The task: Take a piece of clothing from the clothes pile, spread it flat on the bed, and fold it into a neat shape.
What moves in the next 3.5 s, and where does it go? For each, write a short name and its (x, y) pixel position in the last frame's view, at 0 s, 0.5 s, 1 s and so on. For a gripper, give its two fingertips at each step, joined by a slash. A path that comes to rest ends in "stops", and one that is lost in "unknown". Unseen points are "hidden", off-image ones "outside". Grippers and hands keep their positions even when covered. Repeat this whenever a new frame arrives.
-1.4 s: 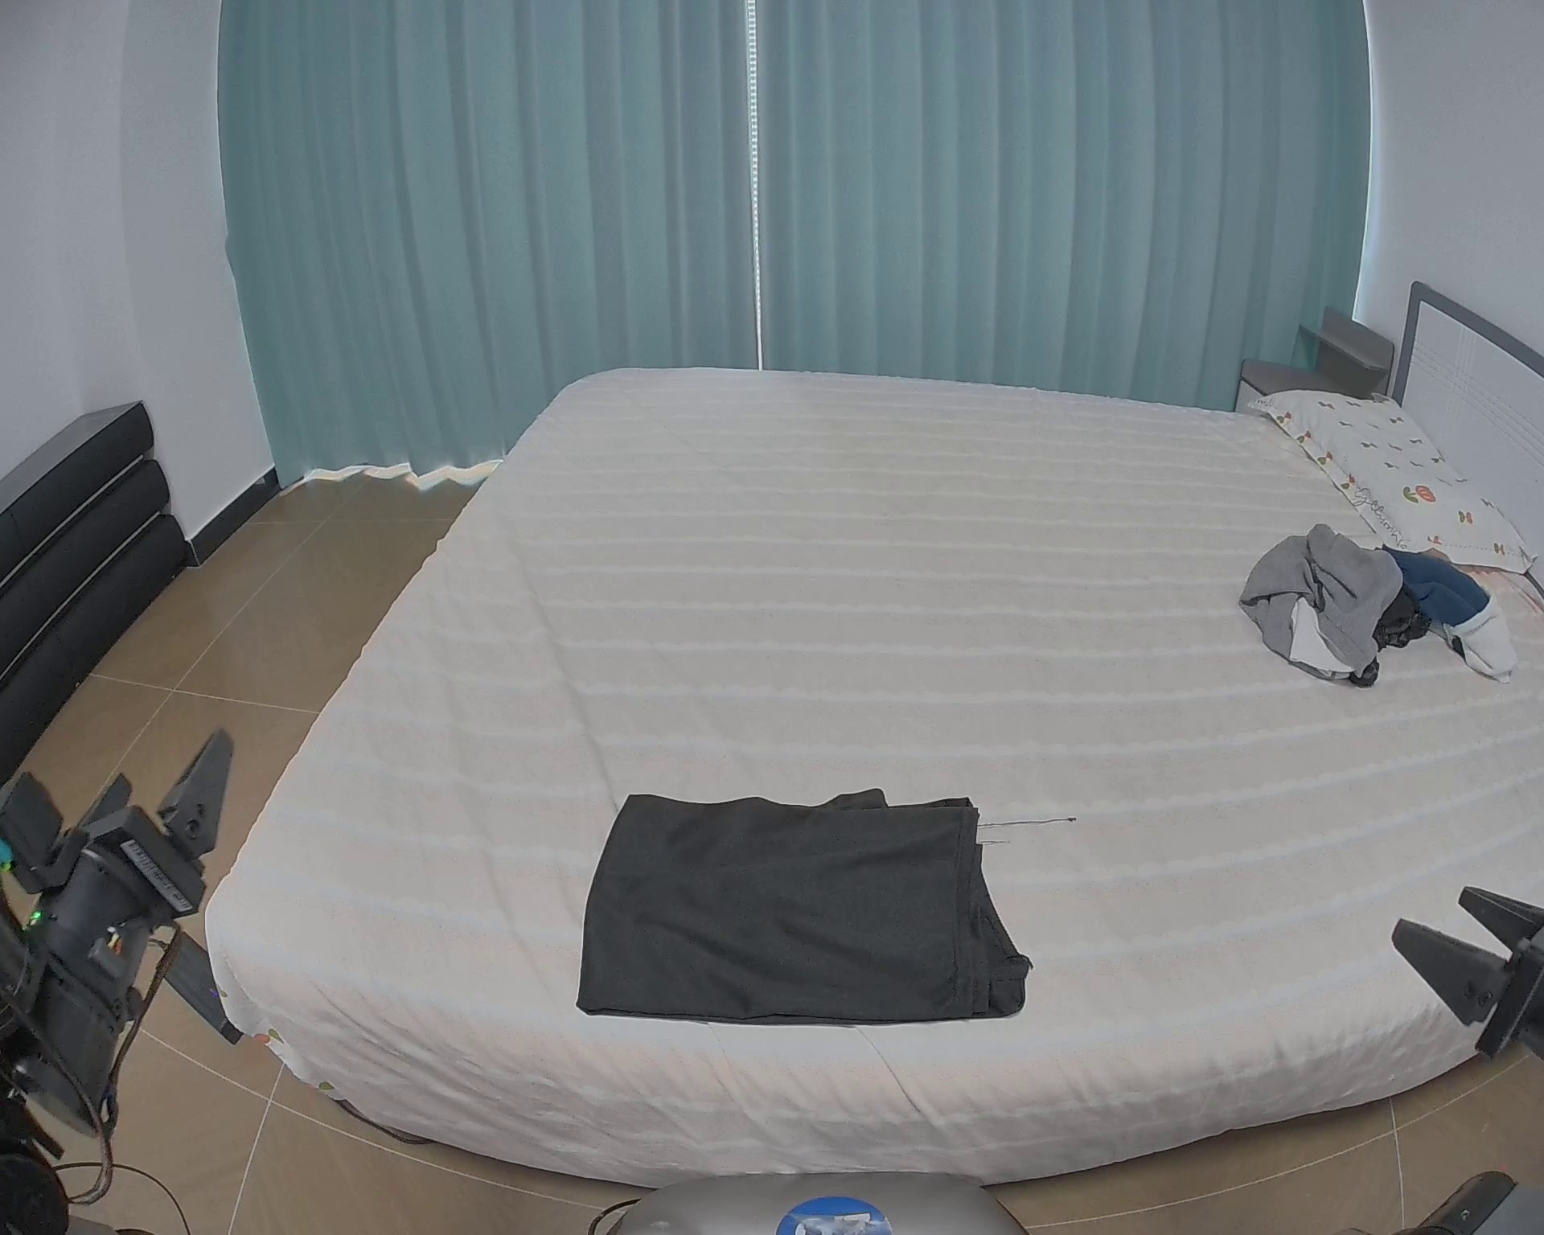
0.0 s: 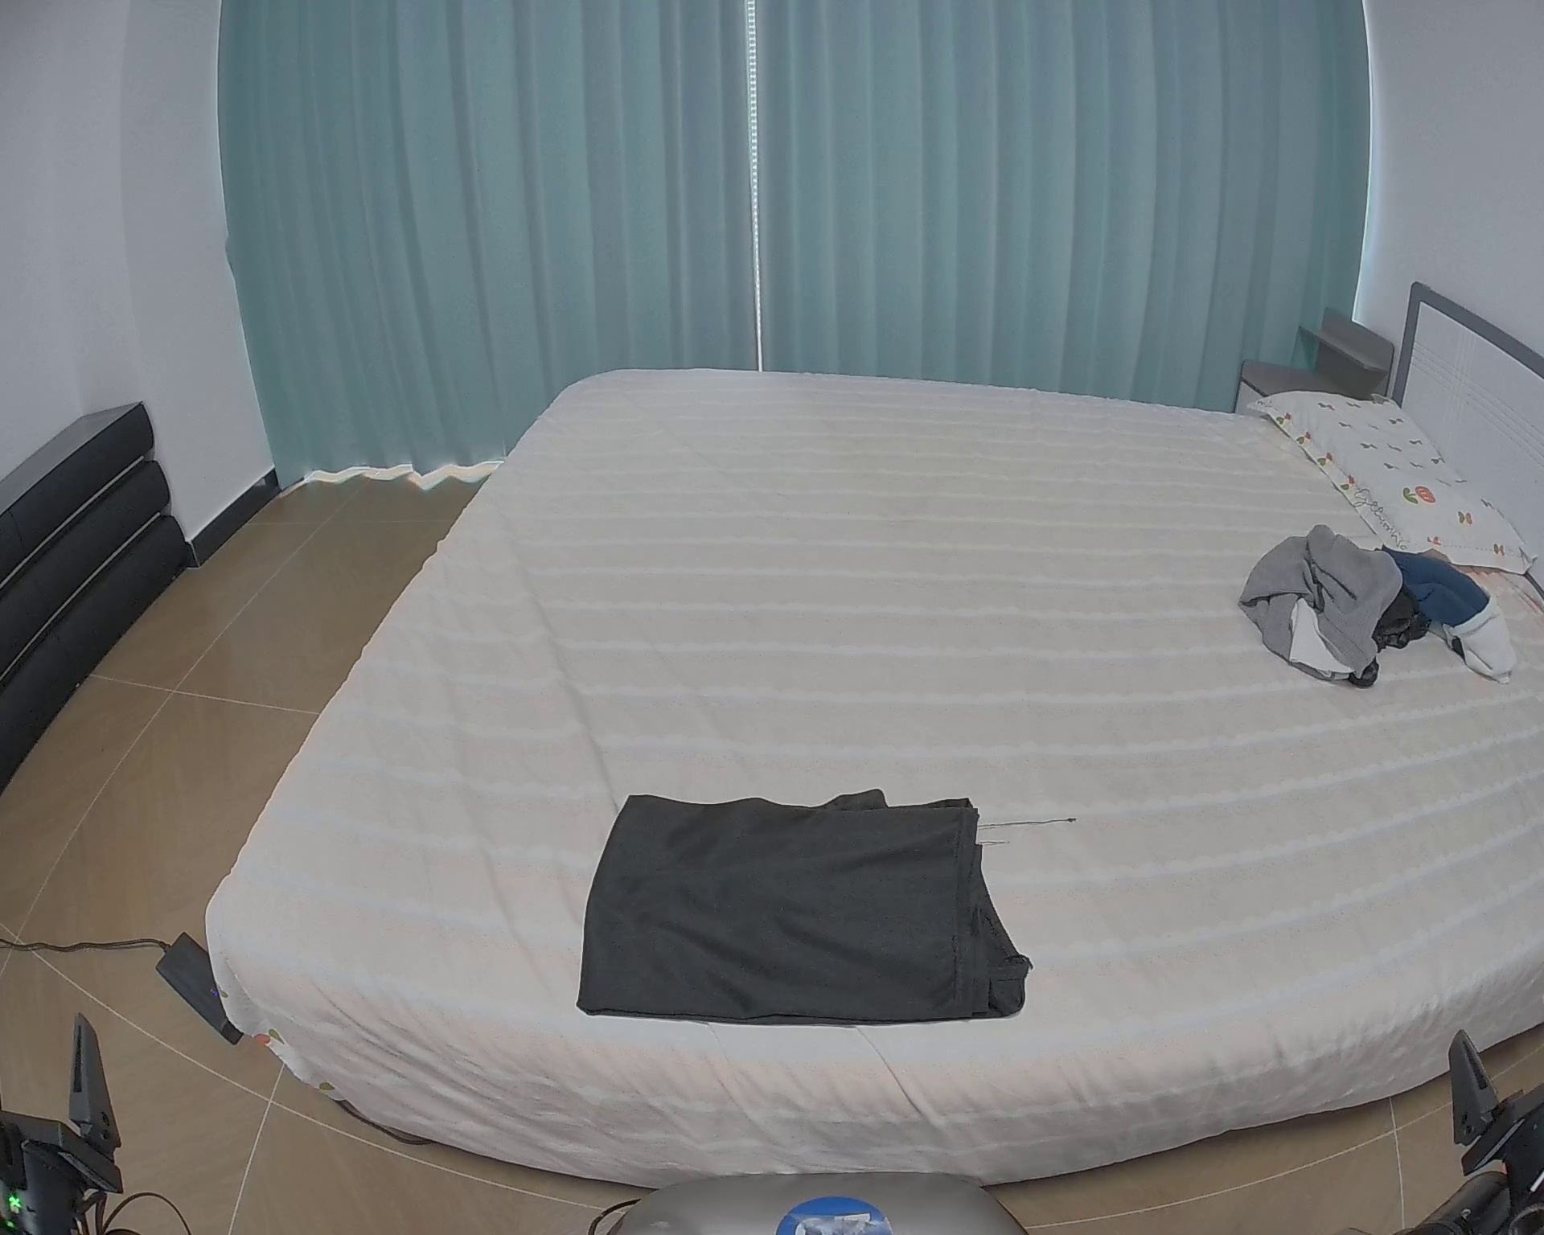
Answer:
robot's left gripper: outside/(86, 1022) (52, 1012)/(158, 1066) (73, 1028)/(180, 1086) stops
robot's right gripper: (1468, 1023)/outside (1454, 1037)/(1537, 986) (1461, 1031)/(1539, 989) (1466, 1026)/(1540, 990) (1447, 1046)/(1524, 993) (1448, 1043)/(1531, 986) (1434, 1058)/(1523, 986) (1436, 1053)/(1522, 992)

